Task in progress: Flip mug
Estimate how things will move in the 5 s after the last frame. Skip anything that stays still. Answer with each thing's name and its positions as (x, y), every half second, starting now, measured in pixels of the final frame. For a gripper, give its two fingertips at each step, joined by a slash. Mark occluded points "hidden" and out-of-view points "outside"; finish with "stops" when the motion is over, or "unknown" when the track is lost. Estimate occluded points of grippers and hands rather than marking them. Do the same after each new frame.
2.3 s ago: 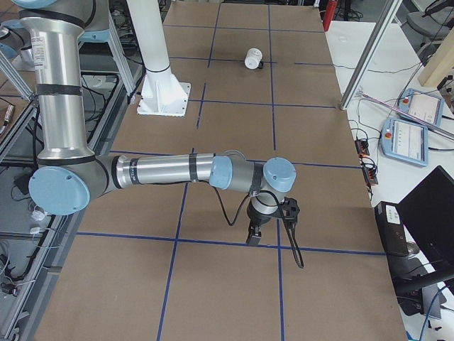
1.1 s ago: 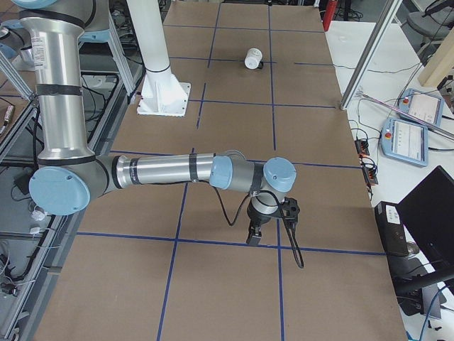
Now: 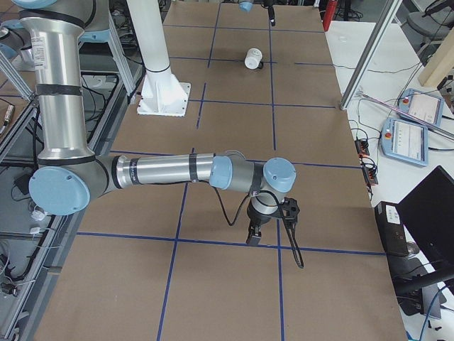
robot's left gripper: (269, 29)/(269, 30) (266, 35)/(268, 34) (262, 46)/(263, 44) (257, 53)/(258, 50) (254, 55)/(254, 52) (252, 56)/(252, 53) (252, 56)/(252, 54) (252, 57)/(252, 55) (251, 57)/(251, 57) (250, 58)/(250, 58) (253, 62)/(253, 62)

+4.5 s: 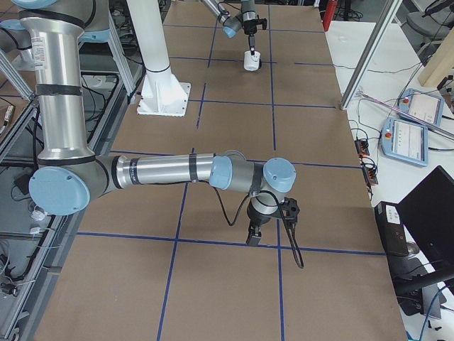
white mug with black handle: (252, 61) (253, 65) (254, 70) (253, 77) (250, 86) (248, 91) (246, 93) stops
robot's left gripper: (250, 58)/(250, 58) (253, 62)/(253, 62) (254, 70)/(254, 70) (255, 79)/(255, 79) (248, 87)/(248, 88) (248, 95)/(248, 96) (245, 96)/(245, 97) (243, 97)/(242, 98) (243, 92)/(241, 100) (251, 75)/(248, 85) (260, 56)/(256, 65)

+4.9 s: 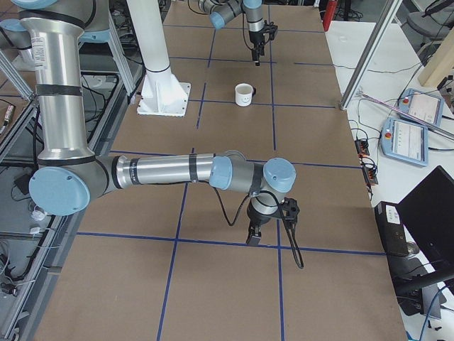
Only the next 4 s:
robot's left gripper: (259, 59)/(255, 68) (271, 38)/(265, 46) (278, 17)/(272, 24) (277, 11)/(271, 17) (274, 6)/(269, 12) outside/(263, 3) outside/(256, 1) stops

